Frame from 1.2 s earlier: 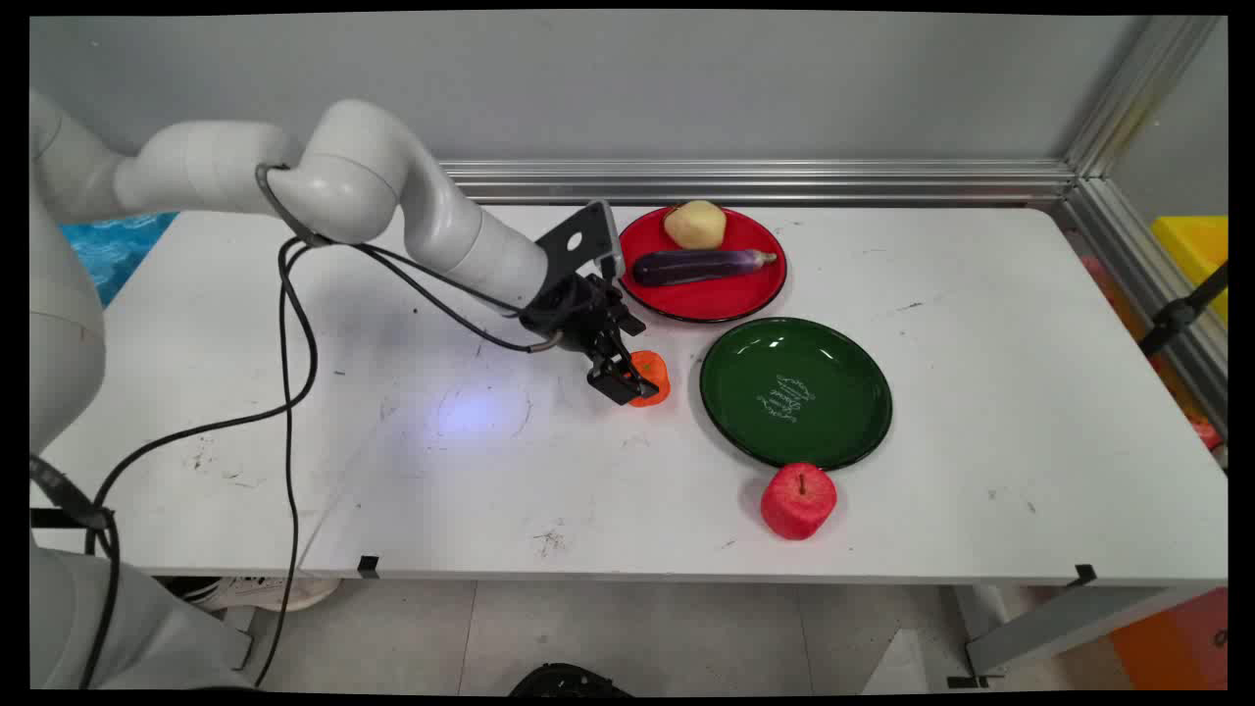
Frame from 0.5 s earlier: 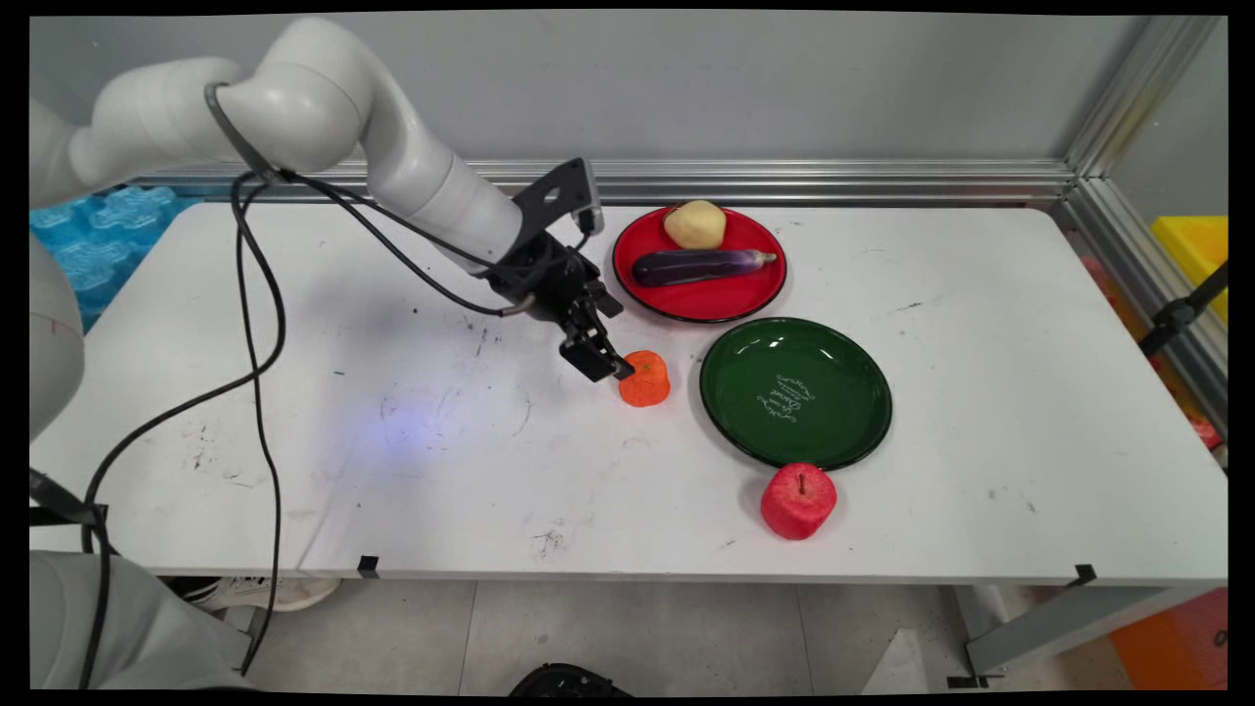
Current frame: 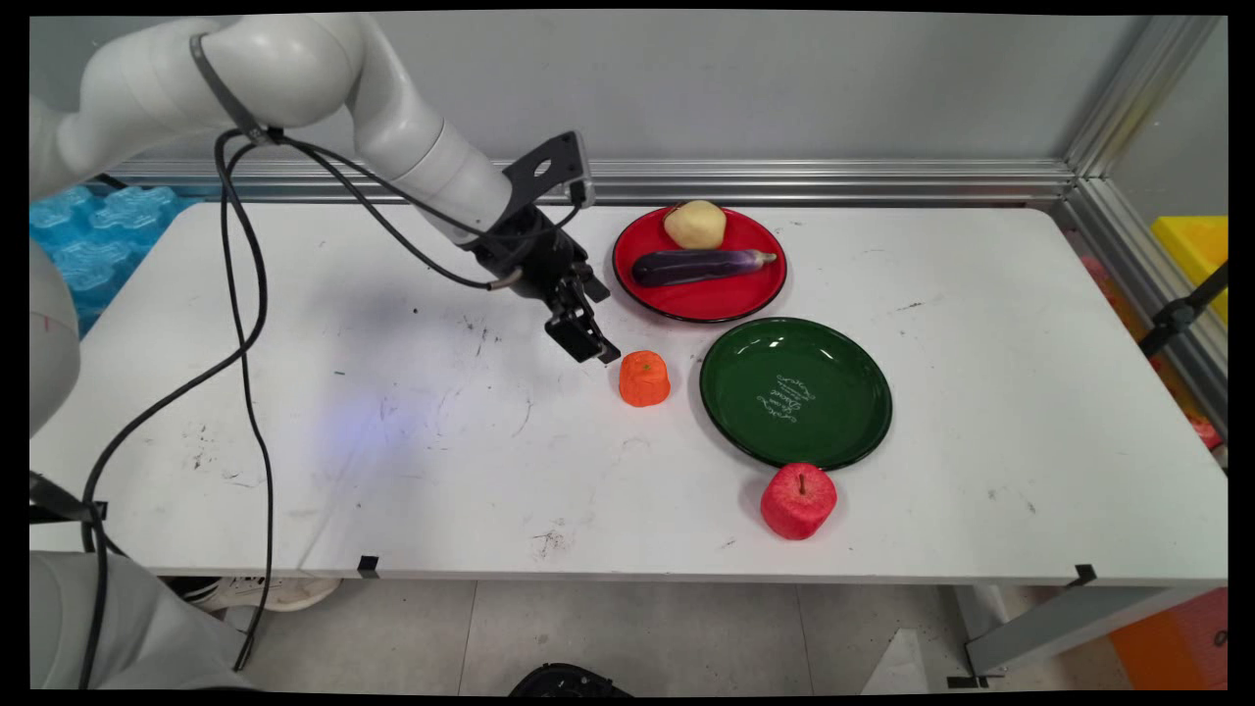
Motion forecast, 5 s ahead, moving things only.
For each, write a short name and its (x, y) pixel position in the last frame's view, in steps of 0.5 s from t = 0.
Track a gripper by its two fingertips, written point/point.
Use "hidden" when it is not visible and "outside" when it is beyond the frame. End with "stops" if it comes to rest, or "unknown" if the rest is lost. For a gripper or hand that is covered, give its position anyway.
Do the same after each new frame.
robot gripper: (614, 355)/(604, 292) (631, 326)/(617, 264) (655, 304)/(640, 245) (676, 291)/(662, 234) (686, 287)/(672, 231) (694, 284)/(680, 229) (697, 281)/(682, 229) (691, 278)/(678, 227) (680, 280)/(669, 230) stops

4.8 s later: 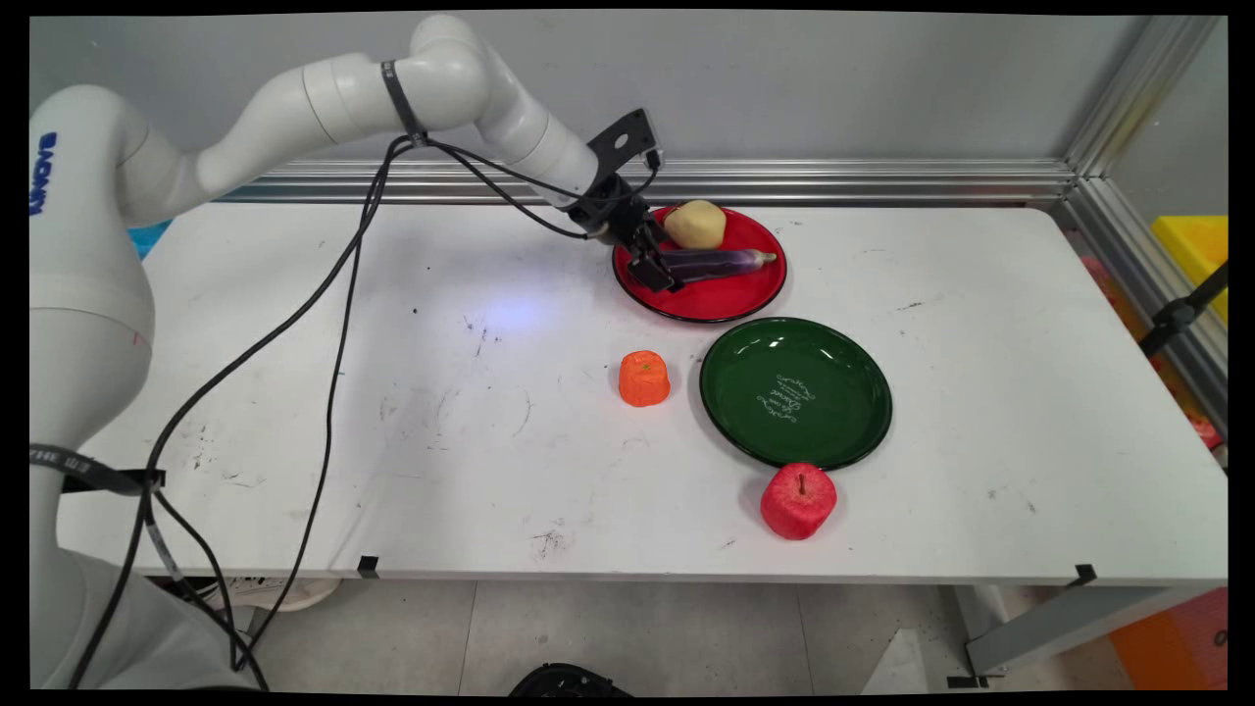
purple eggplant: (700, 265) (700, 265) (701, 267) (698, 268) (681, 272) (661, 283) (639, 297) (617, 311) (615, 317) (614, 323) (615, 328)
robot gripper: (678, 286)/(667, 237) (678, 283)/(669, 245) (679, 276)/(673, 253) (675, 275)/(670, 254) (655, 278)/(649, 256) (632, 289)/(627, 267) (609, 303)/(606, 281) (586, 317)/(584, 295) (584, 323)/(583, 301) (584, 329)/(584, 306) (585, 334)/(585, 310)

